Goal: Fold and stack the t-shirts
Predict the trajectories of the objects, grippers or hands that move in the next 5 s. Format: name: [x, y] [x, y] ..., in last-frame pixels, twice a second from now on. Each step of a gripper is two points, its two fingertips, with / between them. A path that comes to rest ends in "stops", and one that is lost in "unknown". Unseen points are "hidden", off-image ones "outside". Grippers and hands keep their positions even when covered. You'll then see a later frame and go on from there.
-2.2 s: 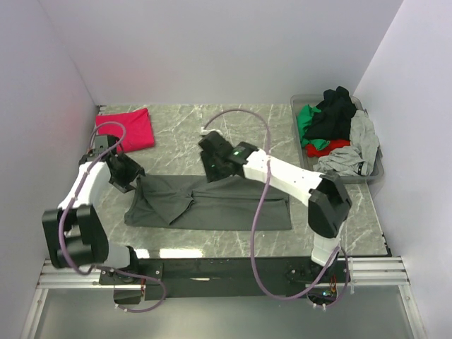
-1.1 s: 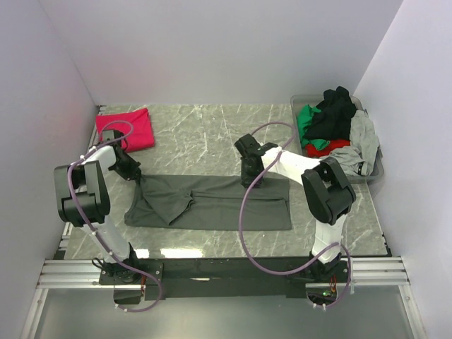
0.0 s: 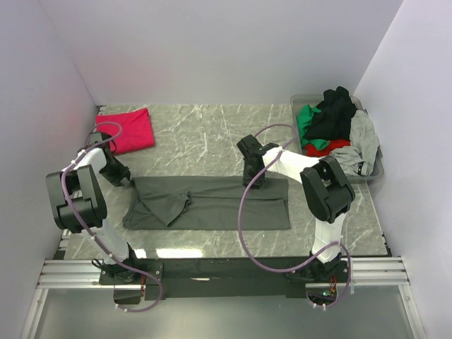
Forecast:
dark gray t-shirt: [208, 203] [208, 203] [208, 203] [211, 201] [218, 198] [224, 199] [224, 198] [223, 197] [223, 197] [229, 192] [226, 191]
robot's left gripper: [124, 184]/[128, 180] [121, 175]/[125, 170] [158, 181]/[161, 178] [169, 189]/[172, 186] [181, 169]/[184, 168] [192, 160]/[196, 159] [194, 155]/[199, 153] [185, 183]/[190, 181] [185, 183]/[189, 180] [196, 167]/[201, 165] [202, 156]/[210, 155]
robot's right gripper: [248, 187]/[253, 187] [248, 187]/[253, 187] [248, 187]/[253, 188] [250, 188]/[255, 189] [258, 199]/[263, 201] [265, 209]/[271, 210] [261, 211]/[267, 212] [258, 217]/[265, 216] [257, 219]/[264, 218] [251, 226]/[258, 226] [231, 230]/[238, 230]

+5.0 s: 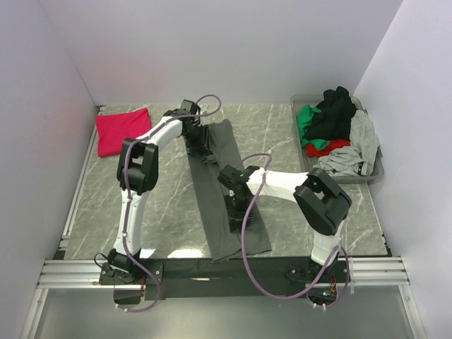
dark gray t-shirt: [226, 191] [220, 182] [218, 179] stops
robot's left gripper: [203, 156]/[210, 155] [208, 144]/[217, 143] [207, 138]/[220, 136] [187, 154]/[202, 151] [171, 208]/[186, 205] [176, 233]/[189, 229] [181, 238]/[194, 234] [183, 240]/[193, 237] [186, 239]/[192, 238] [190, 238]/[190, 238] [190, 229]/[190, 229]
robot's right gripper: [231, 230]/[238, 230] [218, 227]/[225, 227] [216, 217]/[226, 217] [240, 232]/[250, 231] [241, 240]/[249, 239] [242, 242]/[246, 241] stops

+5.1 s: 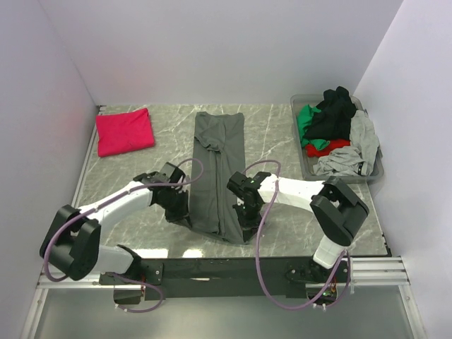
dark gray t-shirt: [219, 177] [219, 174] [218, 181] [218, 188] [219, 175] [219, 171] [219, 168] stops
robot's left gripper: [191, 226]/[191, 226] [193, 213]/[193, 213] [186, 227]/[186, 227] [185, 231]/[185, 231] [191, 200]/[191, 200] [194, 177]/[194, 177] [196, 160]/[196, 160] [190, 158]/[201, 152] [184, 163]/[197, 158] [180, 193]/[191, 189] [180, 202]/[189, 199]
robot's right gripper: [245, 240]/[245, 240] [241, 229]/[241, 229] [248, 239]/[248, 239] [246, 245]/[246, 245] [245, 209]/[245, 209] [241, 185]/[241, 185] [243, 166]/[243, 166] [237, 158]/[247, 159] [238, 157]/[249, 158] [238, 195]/[246, 195] [241, 202]/[248, 203]

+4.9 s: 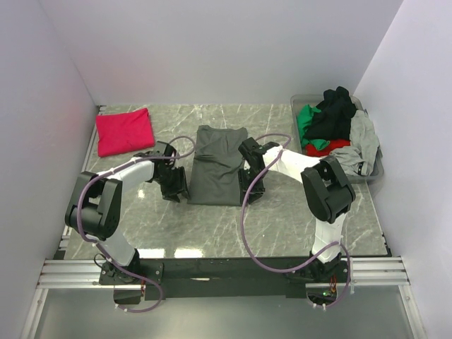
dark gray t-shirt: [219, 167] [219, 167] [220, 167] [220, 167] [220, 168] [220, 169] [219, 170] [218, 184] [217, 194] [217, 192] [217, 190]
robot's left gripper: [180, 201]/[190, 198] [181, 204]/[190, 202] [185, 205]/[193, 203] [189, 205]/[193, 204] [192, 205]/[192, 205] [188, 203]/[188, 203] [184, 195]/[184, 195] [178, 209]/[178, 209] [180, 199]/[180, 199] [184, 181]/[184, 181] [189, 171]/[189, 171]
robot's right gripper: [241, 202]/[248, 203] [240, 206]/[245, 206] [240, 206]/[246, 207] [242, 207]/[245, 207] [244, 208]/[244, 208] [246, 208]/[246, 208] [248, 201]/[248, 201] [248, 219]/[248, 219] [249, 213]/[249, 213] [249, 188]/[249, 188] [247, 175]/[247, 175]

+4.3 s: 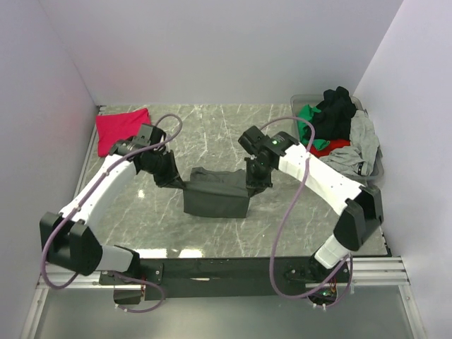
dark gray t-shirt: [218, 193] [217, 191] [217, 188] [217, 187] [217, 187] [217, 188] [217, 188] [217, 188] [217, 187] [209, 179] [186, 155]
robot's left gripper: [184, 186]/[184, 186] [188, 174]/[188, 174] [178, 168]/[193, 160] [178, 172]/[192, 164] [177, 189]/[192, 181] [180, 195]/[195, 188] [187, 193]/[197, 186] [189, 188]/[198, 182] [199, 183]/[201, 182] [184, 175]/[184, 175] [168, 141]/[168, 141]
robot's right gripper: [251, 195]/[251, 195] [248, 179]/[248, 179] [240, 164]/[254, 164] [237, 167]/[250, 168] [213, 200]/[225, 198] [216, 207]/[229, 206] [216, 207]/[229, 206] [216, 207]/[228, 206] [216, 207]/[228, 206] [227, 199]/[242, 199] [241, 185]/[256, 185]

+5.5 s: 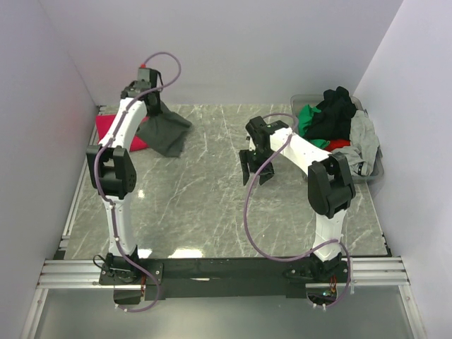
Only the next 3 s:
dark gray t-shirt: [164, 130] [147, 126] [139, 127] [132, 126] [127, 127] [126, 131] [126, 133]
robot's left gripper: [153, 115]/[153, 115] [139, 108]/[139, 108] [120, 115]/[120, 115] [111, 114]/[111, 114] [105, 118]/[105, 118] [95, 130]/[114, 120] [117, 127]/[137, 116]
robot's right gripper: [245, 184]/[260, 184] [249, 185]/[263, 184] [248, 185]/[262, 184] [248, 185]/[262, 184] [248, 185]/[262, 185] [248, 185]/[263, 185] [247, 173]/[262, 173]

